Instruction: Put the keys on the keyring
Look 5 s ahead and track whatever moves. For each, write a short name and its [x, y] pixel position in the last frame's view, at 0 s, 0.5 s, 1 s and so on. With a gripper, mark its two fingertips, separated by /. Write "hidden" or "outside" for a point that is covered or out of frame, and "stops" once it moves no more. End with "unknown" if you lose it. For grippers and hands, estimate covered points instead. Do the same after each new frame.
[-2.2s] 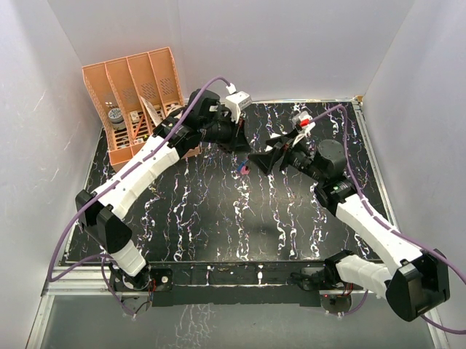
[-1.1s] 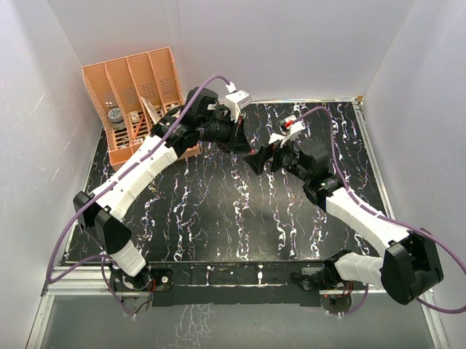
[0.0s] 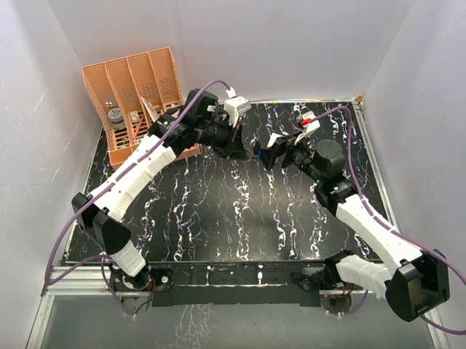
keyring with pink tag: [254, 156] [251, 159] [248, 163] [246, 167] [249, 169] [250, 169] [250, 167] [250, 163] [250, 159] [252, 157] [254, 155]
blue-headed key: [258, 153] [253, 159] [246, 166] [242, 173] [244, 174] [245, 175] [245, 172] [244, 167] [243, 164] [244, 162] [247, 159]
robot's left gripper: [247, 157]/[248, 158] [243, 155]/[243, 155] [238, 159]/[238, 159] [240, 162]/[240, 162] [242, 163]/[242, 163] [243, 162]/[243, 162] [244, 160]/[245, 160] [241, 154]/[244, 157] [243, 144]/[248, 148] [236, 140]/[244, 146] [227, 130]/[233, 136]
robot's right gripper: [255, 149]/[275, 139] [265, 143]/[289, 136] [255, 154]/[268, 145] [249, 160]/[254, 154] [245, 160]/[248, 156] [244, 159]/[245, 158] [245, 157]/[245, 157] [246, 151]/[247, 151] [247, 150]/[247, 149] [248, 148]/[248, 148] [251, 144]/[251, 144]

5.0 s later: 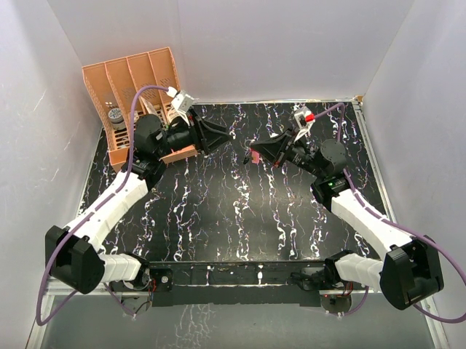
robot's left gripper: [227, 130]/[233, 136] [236, 135]/[238, 141] [237, 136]/[239, 142] [238, 139]/[240, 144] [243, 140]/[245, 145] [245, 143]/[245, 145] [245, 143]/[246, 145] [246, 142]/[246, 144] [246, 142]/[246, 143] [245, 139]/[246, 139] [245, 132]/[245, 133]
robot's right gripper: [251, 144]/[251, 144] [251, 143]/[251, 143] [250, 142]/[250, 142] [248, 142]/[249, 142] [247, 142]/[247, 142] [247, 142]/[247, 142] [247, 142]/[247, 142] [247, 142]/[247, 142] [247, 142]/[247, 142] [246, 147]/[255, 135] [248, 149]/[263, 135]

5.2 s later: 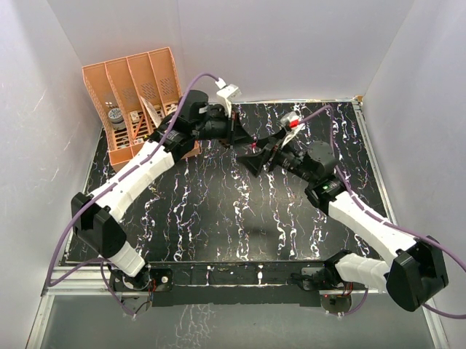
keyring with pink tag: [253, 146] [247, 157] [246, 157] [248, 164] [244, 164] [238, 164] [242, 161] [238, 167] [242, 168] [243, 165] [244, 163]
blue-headed key: hidden hidden hidden [249, 166] [236, 169] [234, 164] [239, 161] [235, 166] [240, 170] hidden hidden
robot's left gripper: [253, 140]/[254, 140] [253, 142]/[253, 143] [250, 144]/[251, 144] [247, 152]/[248, 152] [244, 153]/[244, 154] [239, 153]/[239, 154] [242, 153]/[243, 153] [237, 160]/[237, 161] stops
robot's right gripper: [237, 156]/[252, 141] [234, 152]/[253, 141] [244, 149]/[264, 140] [256, 143]/[276, 136] [259, 140]/[280, 134] [256, 148]/[276, 139] [253, 158]/[269, 149] [253, 158]/[269, 148] [244, 170]/[258, 160] [231, 170]/[246, 160] [235, 163]/[253, 154]

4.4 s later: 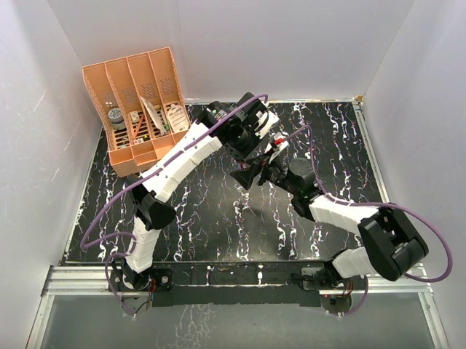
keyring with pink tag: [242, 166] [244, 163] [245, 160] [246, 160] [244, 164] [236, 167] [230, 155] [225, 137] [225, 135] [225, 137] [231, 149]
blue-headed key: hidden hidden [237, 165] [237, 167] [234, 172] [237, 173] [231, 160] [220, 144] [217, 139] [215, 139] [222, 150]
robot's left gripper: [241, 160]/[241, 161] [240, 161]/[240, 162] [240, 161]/[241, 162] [240, 162]/[240, 163] [239, 163]/[239, 164] [239, 163]/[239, 164] [238, 161]/[238, 162] [210, 130]/[211, 130] [229, 132]/[229, 132] [223, 128]/[224, 129] [212, 141]/[213, 141]
robot's right gripper: [231, 171]/[246, 160] [235, 164]/[252, 155] [242, 160]/[260, 153] [243, 159]/[261, 152] [253, 150]/[273, 144] [258, 148]/[278, 142] [260, 149]/[280, 145] [273, 145]/[295, 143] stops

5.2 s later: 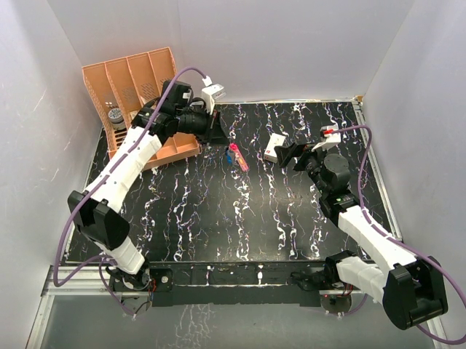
keyring with pink tag: [238, 156] [216, 143] [223, 144] [233, 158] [267, 190] [264, 198] [261, 193] [257, 189] stops
blue-headed key: [229, 157] [205, 145] hidden hidden [265, 196] [268, 204] [257, 195] [247, 186] [241, 181] stops
robot's left gripper: [229, 142]/[229, 142] [224, 143]/[224, 143] [226, 146]/[226, 146] [227, 154]/[227, 154] [259, 178]/[260, 178] [261, 191]/[262, 191] [257, 185]/[258, 185] [250, 179]/[251, 179] [231, 158]/[244, 161] [195, 124]/[222, 123] [191, 131]/[218, 129]
robot's right gripper: [276, 146]/[299, 145] [278, 145]/[301, 144] [279, 145]/[301, 144] [279, 145]/[302, 145] [290, 140]/[313, 141] [296, 138]/[321, 139] [297, 140]/[322, 141] [297, 140]/[322, 141] [297, 140]/[322, 141] [294, 141]/[318, 143] [300, 142]/[324, 147]

